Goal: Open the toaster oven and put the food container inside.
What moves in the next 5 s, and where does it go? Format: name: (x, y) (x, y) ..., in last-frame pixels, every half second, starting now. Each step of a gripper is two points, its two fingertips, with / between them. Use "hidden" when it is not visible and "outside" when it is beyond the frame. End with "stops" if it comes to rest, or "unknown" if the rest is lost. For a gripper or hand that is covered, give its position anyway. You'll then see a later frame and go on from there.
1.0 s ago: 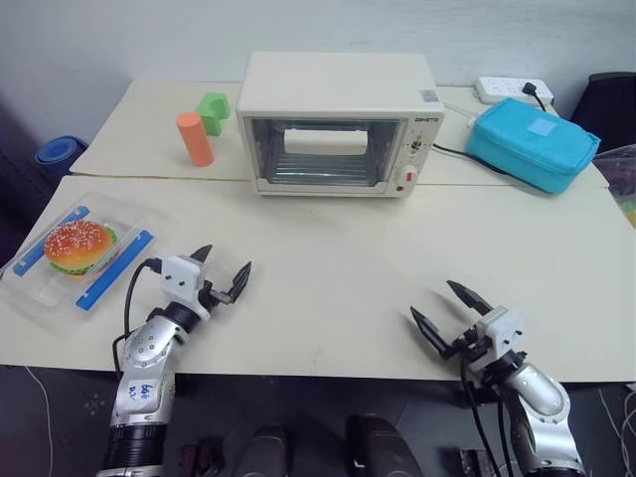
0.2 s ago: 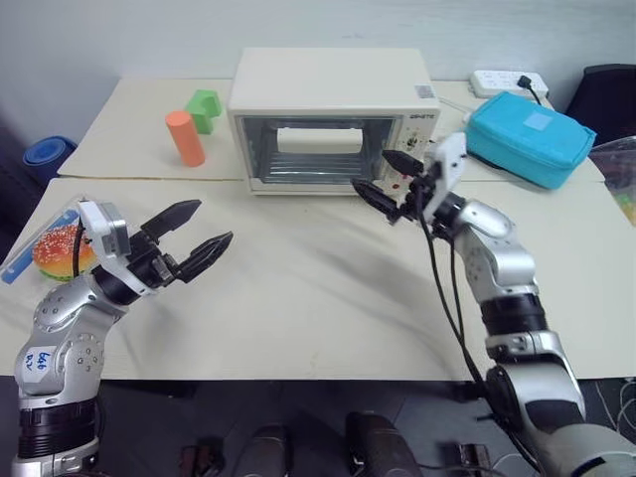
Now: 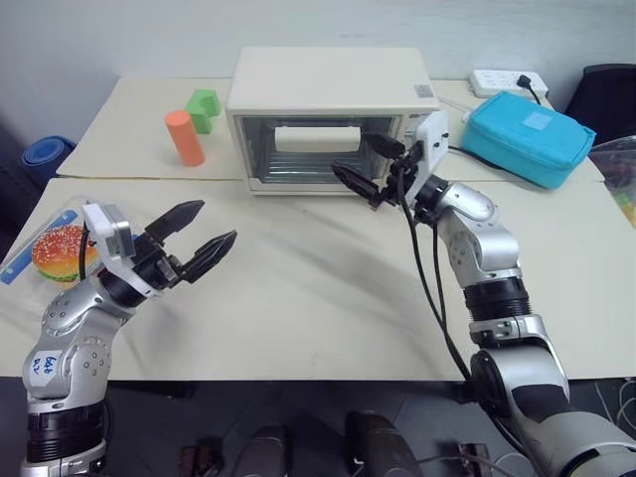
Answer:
toaster oven glass door: (317, 154) (309, 156) (312, 156) (313, 167) (314, 177) (314, 202) (319, 226) stops
left gripper: (205, 202)/(237, 232) (202, 201)/(235, 229) (204, 198)/(236, 224) (221, 177)/(241, 195) (237, 156)/(246, 166) (259, 175)/(262, 179) (277, 231)/(279, 234) (128, 240)/(160, 252) outside outside (36, 286)/(38, 290)
right gripper: (331, 165)/(362, 135) (321, 174)/(350, 146) (321, 180)/(350, 153) (322, 203)/(348, 171) (323, 225)/(345, 190) (340, 260)/(360, 223) (403, 301)/(427, 263) (388, 285)/(407, 241) (363, 291)/(378, 238) (355, 291)/(370, 236) (357, 288)/(373, 235)

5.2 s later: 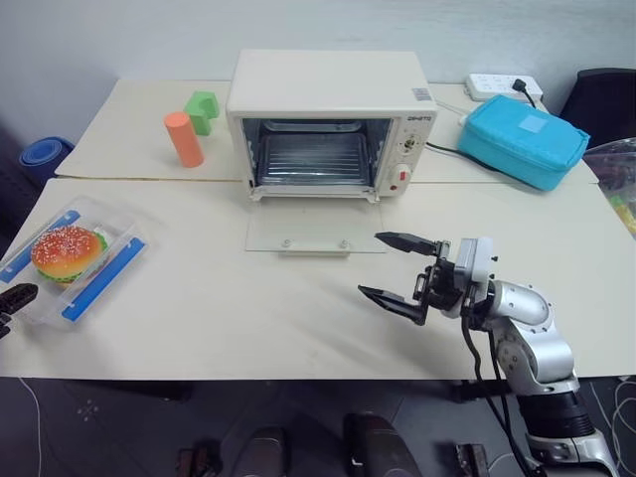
toaster oven glass door: (315, 227) (321, 227) (324, 227) (322, 227) (321, 227) (320, 226) (319, 226) (317, 225) (314, 225) (313, 216) (315, 191)
clear food container with blue clips and burger: (67, 259) (130, 231) (220, 205) (285, 199) (317, 196) (320, 187) (319, 171) (316, 161) (313, 151) stops
left gripper: (36, 286)/(38, 290) (81, 235)/(83, 239) (167, 184)/(169, 188) (238, 171)/(240, 176) (254, 175)/(260, 180) (243, 199)/(252, 205) (281, 200)/(283, 203) (255, 212)/(260, 218) (230, 225)/(237, 233) (203, 223)/(214, 253) (184, 217)/(202, 253)
right gripper: (358, 286)/(375, 235) (376, 286)/(396, 238) (397, 294)/(422, 250) (401, 297)/(431, 254) (397, 294)/(425, 256) (375, 260)/(386, 242) (358, 211)/(360, 208) (374, 215)/(376, 212) (391, 220)/(393, 217) (394, 227)/(396, 223) (391, 216)/(394, 210)

